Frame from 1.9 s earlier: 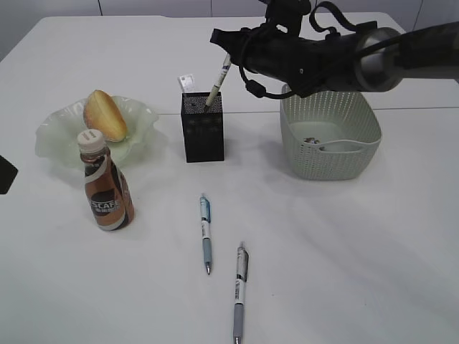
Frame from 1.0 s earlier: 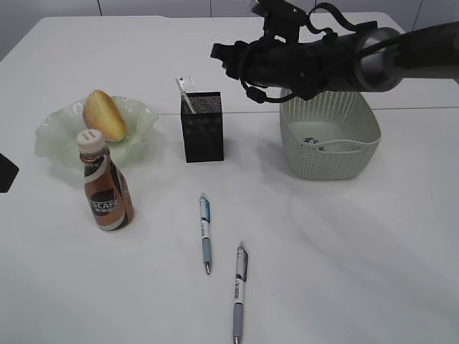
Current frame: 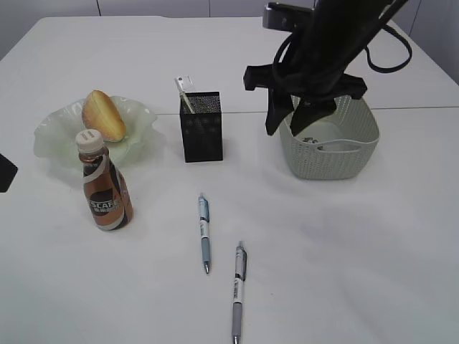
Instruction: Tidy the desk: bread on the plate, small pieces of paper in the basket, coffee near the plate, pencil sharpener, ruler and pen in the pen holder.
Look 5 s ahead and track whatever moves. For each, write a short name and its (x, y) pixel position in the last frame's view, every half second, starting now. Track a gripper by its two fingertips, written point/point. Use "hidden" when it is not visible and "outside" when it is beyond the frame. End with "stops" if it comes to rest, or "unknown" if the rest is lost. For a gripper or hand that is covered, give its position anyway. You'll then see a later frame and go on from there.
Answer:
grey and white pen: (239, 294) (239, 294) (239, 294) (239, 294) (239, 294) (239, 294) (239, 294) (238, 294) (245, 290) (242, 253) (254, 123)
robot's left gripper: outside/(2, 184) outside/(9, 170) outside/(9, 169) outside/(7, 168) outside/(8, 167) outside/(5, 166) stops
robot's right gripper: (270, 128)/(290, 129) (230, 179)/(253, 179) (218, 235)/(240, 236) (227, 242)/(248, 242) (230, 255)/(251, 255) (227, 259)/(248, 259) (231, 258)/(247, 257) (235, 257)/(243, 257) (236, 253)/(239, 252) (233, 217)/(237, 217) (253, 90)/(256, 91)

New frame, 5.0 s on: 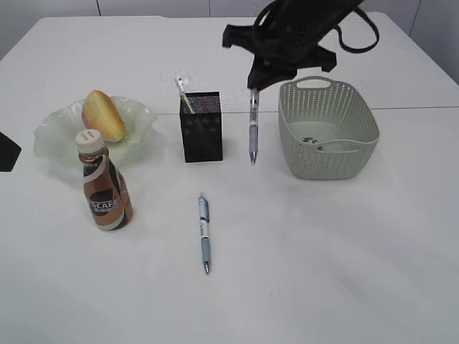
grey and white pen: (254, 123) (242, 62) (226, 66) (224, 68) (219, 78) (215, 88) (208, 111) (207, 115) (207, 115) hidden hidden
robot's left gripper: outside/(6, 162) outside/(6, 164) outside/(6, 164) outside/(6, 164) outside/(6, 164) outside/(6, 164) outside/(6, 164) outside/(6, 164) outside/(6, 165) outside outside
robot's right gripper: (253, 90)/(256, 91) (249, 20)/(252, 21) (240, 29)/(242, 30) (240, 32)/(243, 34) (238, 50)/(241, 51) (228, 53)/(232, 55) (225, 52)/(235, 57) (224, 72)/(235, 74) (225, 113)/(240, 114) (187, 182)/(212, 181) (186, 204)/(209, 204)

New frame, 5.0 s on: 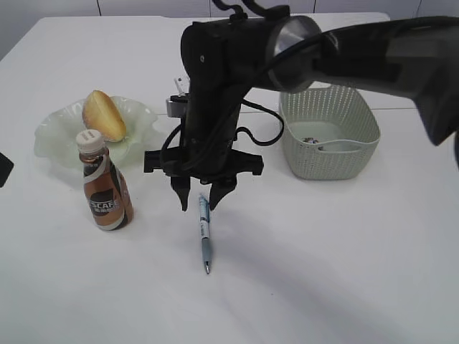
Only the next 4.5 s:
blue and white pen: (205, 233) (205, 233) (205, 233) (205, 233) (205, 233) (205, 233) (203, 233) (200, 235) (213, 195) (246, 132)
robot's right gripper: (187, 205)/(210, 205) (178, 195)/(199, 194) (185, 199)/(206, 197) (196, 193)/(216, 192) (193, 207)/(213, 207) (195, 209)/(211, 208) (193, 211)/(208, 211) (195, 213)/(201, 213) (195, 187)/(201, 186) (236, 104)/(241, 104)

